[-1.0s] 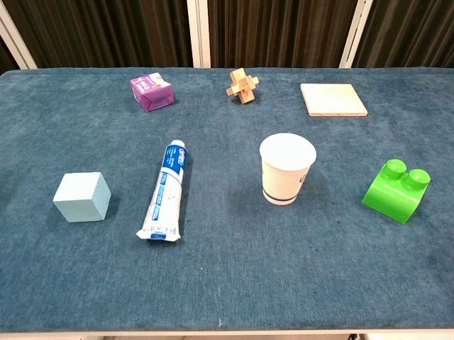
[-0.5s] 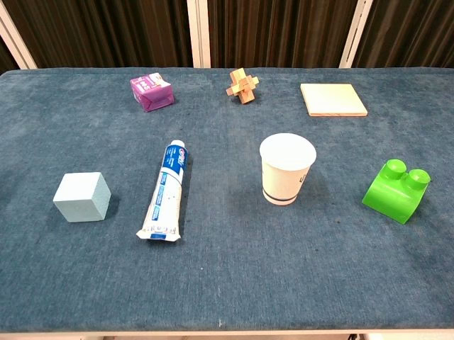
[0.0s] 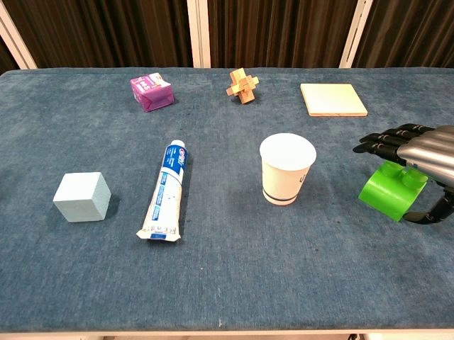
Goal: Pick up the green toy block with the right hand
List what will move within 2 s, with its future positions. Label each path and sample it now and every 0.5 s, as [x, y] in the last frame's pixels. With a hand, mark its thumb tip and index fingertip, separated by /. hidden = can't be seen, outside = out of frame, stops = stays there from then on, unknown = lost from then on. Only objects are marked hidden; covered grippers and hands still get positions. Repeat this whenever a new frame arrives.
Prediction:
green toy block: [393, 190] [382, 168] [282, 124] [251, 129] [248, 132]
right robot hand: [406, 217]/[355, 149] [390, 193]/[360, 147] [292, 144]/[269, 106] [258, 150]/[231, 102] [344, 130]/[315, 56]

